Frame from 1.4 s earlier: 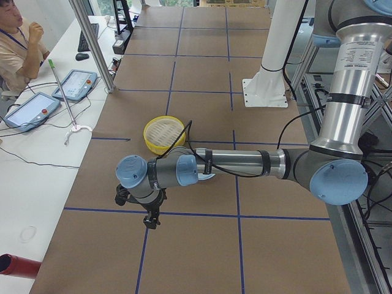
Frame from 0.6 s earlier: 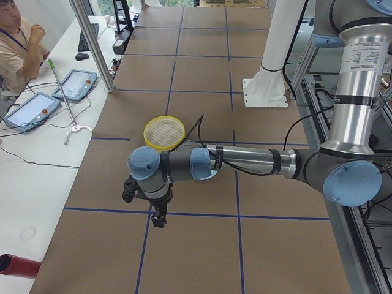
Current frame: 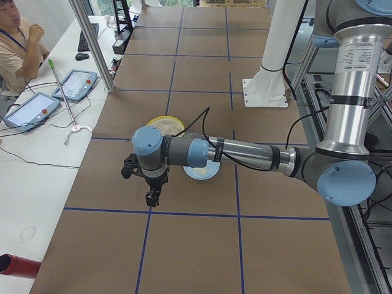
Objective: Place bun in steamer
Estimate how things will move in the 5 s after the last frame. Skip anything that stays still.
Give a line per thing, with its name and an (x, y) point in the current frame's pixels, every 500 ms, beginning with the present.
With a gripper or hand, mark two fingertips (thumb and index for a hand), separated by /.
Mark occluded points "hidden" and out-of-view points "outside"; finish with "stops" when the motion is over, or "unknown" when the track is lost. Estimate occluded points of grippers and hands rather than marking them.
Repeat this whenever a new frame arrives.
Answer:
small white bun: (202, 170) (202, 170) (202, 170) (202, 170) (202, 170) (202, 170) (202, 170) (202, 168) (204, 162) (192, 142) (180, 132)
human hand: (36, 25)/(41, 29) (36, 25)/(41, 29) (35, 25)/(41, 28) (35, 25)/(40, 28) (35, 25)/(40, 28) (35, 25)/(40, 28) (35, 25)/(40, 28) (32, 25)/(36, 28) (23, 25)/(22, 28) (21, 25)/(19, 27) (22, 25)/(19, 27)
robot's left gripper: (156, 207)/(165, 186) (164, 176)/(171, 161) (175, 166)/(182, 153) (192, 173)/(198, 160) (195, 176)/(200, 162) (194, 177)/(199, 164) (196, 176)/(201, 165) (198, 175)/(202, 166) (200, 168)/(202, 162) (191, 146)/(193, 141) (174, 131)/(175, 126)

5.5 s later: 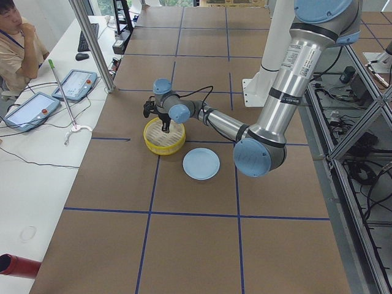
human hand: (22, 26)/(19, 28) (22, 26)/(19, 28) (22, 26)/(19, 28) (22, 26)/(19, 27) (22, 26)/(19, 27) (22, 26)/(19, 27) (22, 26)/(19, 28) (27, 33)/(25, 37) (36, 46)/(36, 53) (46, 60)/(46, 70) (41, 62)/(42, 71)
robot's left gripper: (167, 134)/(168, 130) (167, 138)/(168, 133) (169, 139)/(170, 134) (170, 139)/(171, 134) (166, 141)/(169, 129) (153, 138)/(158, 125) (145, 167)/(152, 150) (143, 209)/(152, 187) (161, 230)/(168, 206) (168, 235)/(173, 210) (168, 229)/(172, 204)

